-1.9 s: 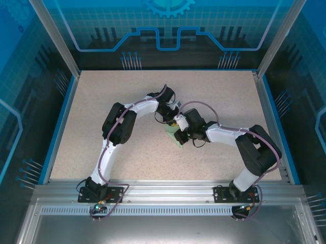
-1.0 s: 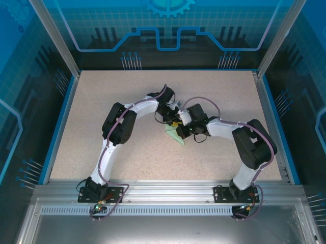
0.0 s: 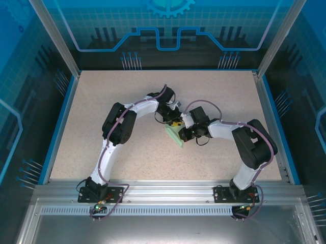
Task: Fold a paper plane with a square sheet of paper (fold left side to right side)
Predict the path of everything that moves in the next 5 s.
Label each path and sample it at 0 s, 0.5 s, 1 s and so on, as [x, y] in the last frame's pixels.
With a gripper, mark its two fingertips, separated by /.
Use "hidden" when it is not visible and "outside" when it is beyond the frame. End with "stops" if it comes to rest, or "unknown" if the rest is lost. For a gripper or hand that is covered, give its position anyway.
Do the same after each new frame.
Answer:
robot's left gripper: [180, 126]/[183, 124] [180, 126]/[183, 124] [179, 125]/[183, 124] [178, 125]/[182, 123] [175, 123]/[180, 121] [173, 124]/[177, 122] stops

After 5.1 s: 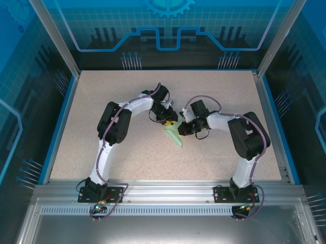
robot's left gripper: [172, 125]/[176, 123] [172, 125]/[176, 123] [172, 125]/[176, 124] [172, 125]/[176, 124] [172, 125]/[176, 124] [172, 125]/[176, 124] [172, 125]/[176, 124] [172, 124]/[177, 122] [165, 113]/[170, 111] [170, 127]/[174, 126] [171, 133]/[175, 132]

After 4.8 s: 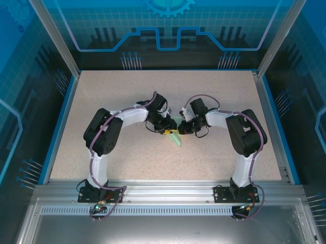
robot's right gripper: [179, 133]/[179, 133] [179, 133]/[179, 133] [179, 133]/[179, 132] [179, 129]/[183, 129] [174, 145]/[177, 145] [176, 146]/[178, 146] [176, 148]/[178, 149] [175, 141]/[175, 142] [177, 145]/[178, 145] stops

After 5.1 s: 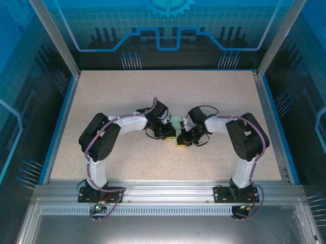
robot's left gripper: [173, 138]/[175, 137] [173, 140]/[175, 139] [168, 135]/[170, 134] [160, 126]/[162, 125] [171, 129]/[173, 128] [172, 136]/[174, 136] stops
robot's right gripper: [178, 146]/[178, 146] [178, 146]/[178, 146] [178, 146]/[178, 146] [178, 146]/[178, 146] [178, 146]/[178, 146] [179, 146]/[179, 146] [185, 150]/[185, 150] [178, 145]/[178, 145] [175, 142]/[175, 142] [180, 146]/[180, 146] [188, 150]/[190, 150]

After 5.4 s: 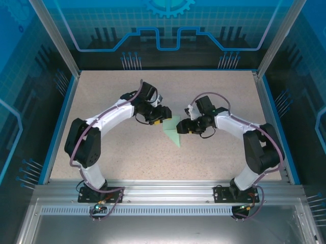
robot's left gripper: [162, 122]/[171, 119] [158, 132]/[167, 128] [160, 131]/[168, 127] [165, 130]/[171, 128] [168, 129]/[170, 128] [170, 128]/[172, 127] [171, 125]/[173, 124] [171, 124]/[174, 123] [169, 121]/[177, 118] [159, 119]/[169, 114] [158, 131]/[162, 129]
robot's right gripper: [177, 132]/[186, 132] [177, 134]/[179, 134] [179, 133]/[179, 133] [179, 132]/[180, 132] [180, 128]/[186, 127] [176, 144]/[183, 140] [174, 142]/[179, 138] [175, 141]/[179, 139] stops

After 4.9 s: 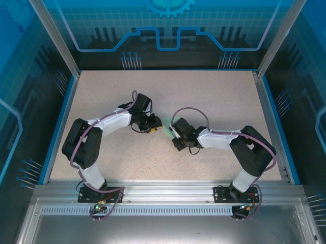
robot's left gripper: [156, 129]/[161, 127] [164, 132]/[167, 131] [168, 130]/[171, 129] stops
robot's right gripper: [177, 142]/[178, 141] [178, 142]/[179, 142] [178, 142]/[179, 141] [177, 142]/[181, 141] [178, 143]/[182, 142] [179, 145]/[183, 143] [179, 146]/[182, 144] [180, 147]/[182, 146] [180, 147]/[182, 146] [180, 136]/[185, 135] [174, 137]/[178, 136]

